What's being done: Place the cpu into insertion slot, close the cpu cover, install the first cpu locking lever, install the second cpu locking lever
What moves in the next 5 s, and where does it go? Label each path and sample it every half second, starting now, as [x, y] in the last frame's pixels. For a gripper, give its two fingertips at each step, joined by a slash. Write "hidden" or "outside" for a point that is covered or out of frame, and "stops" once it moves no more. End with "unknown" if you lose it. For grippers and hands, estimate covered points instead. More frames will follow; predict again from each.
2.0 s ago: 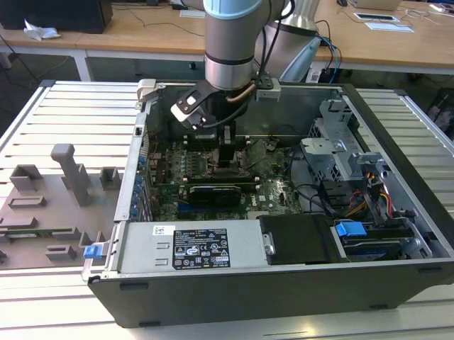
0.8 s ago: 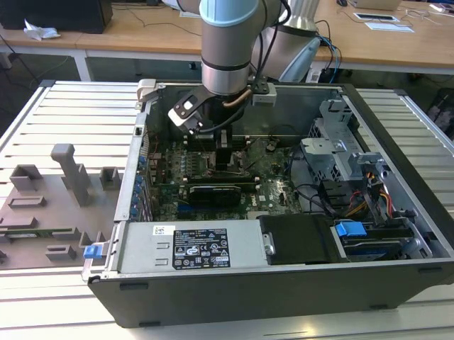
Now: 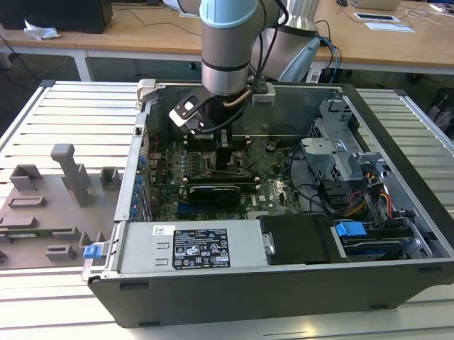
gripper: [221, 168]/[220, 154] [223, 169]/[221, 155] [225, 171]/[224, 157] [225, 172]/[223, 158] [225, 173]/[223, 156] [226, 170]/[224, 154] [226, 163]/[224, 149] [226, 153]/[225, 149] [226, 144]/[226, 144] [226, 141]/[226, 141] [227, 138]/[227, 138]

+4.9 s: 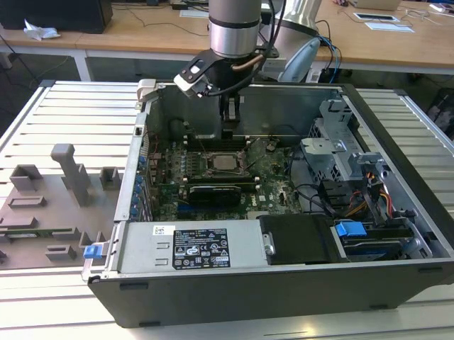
gripper: [227, 139]/[227, 138] [227, 136]/[227, 136] [227, 132]/[227, 132] [227, 132]/[227, 131] [227, 132]/[227, 131] [227, 132]/[227, 131] [234, 132]/[234, 131] [244, 132]/[244, 131] [256, 132]/[256, 132] [263, 132]/[263, 132] [268, 132]/[268, 132]

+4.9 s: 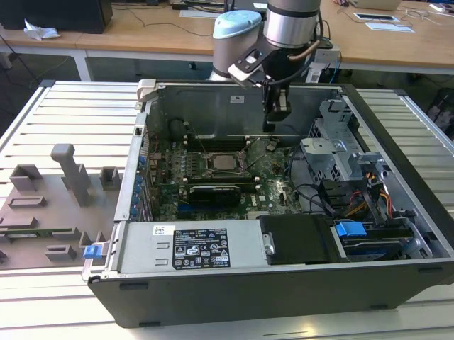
gripper: [267, 132]/[267, 131] [270, 134]/[270, 134] [270, 137]/[270, 137] [270, 139]/[270, 139] [270, 141]/[270, 141] [270, 143]/[269, 143] [269, 146]/[269, 146] [265, 147]/[265, 146] [262, 147]/[262, 146] [260, 147]/[260, 146] [257, 147]/[257, 146]

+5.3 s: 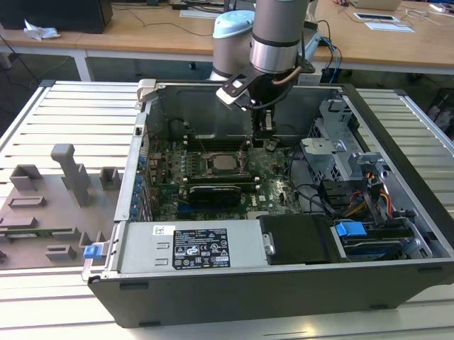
metal CPU socket cover: [244, 150] [243, 150] [242, 150] [240, 150] [238, 152] [234, 154] [231, 157] [228, 160] stops
gripper: [256, 147]/[256, 147] [253, 147]/[253, 147] [252, 147]/[252, 147] [250, 147]/[250, 147] [247, 147]/[247, 147] [243, 147]/[243, 147] [240, 148]/[240, 148] [236, 148]/[236, 148] [234, 149]/[234, 149] stops

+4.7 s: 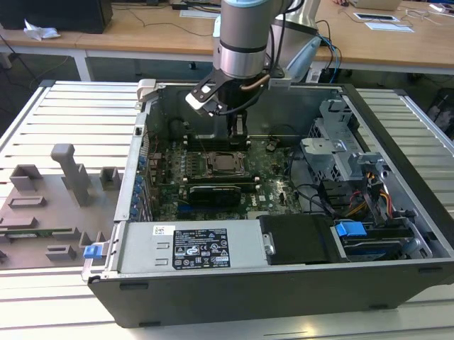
gripper: [233, 151]/[233, 151] [232, 153]/[232, 152] [232, 154]/[232, 154] [231, 156]/[231, 156] [229, 157]/[229, 157] [220, 159]/[220, 159] [213, 160]/[213, 160] [211, 162]/[211, 162] [213, 161]/[213, 161] [217, 160]/[217, 160] [222, 158]/[222, 158]

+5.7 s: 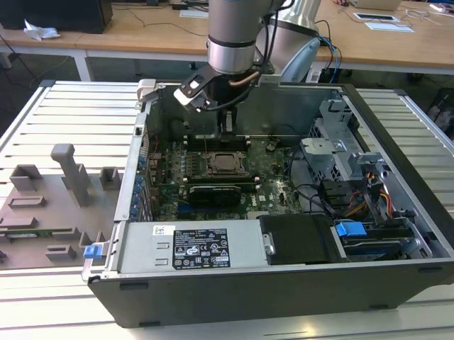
gripper: [224, 147]/[224, 147] [225, 138]/[225, 138] [225, 135]/[225, 134] stops

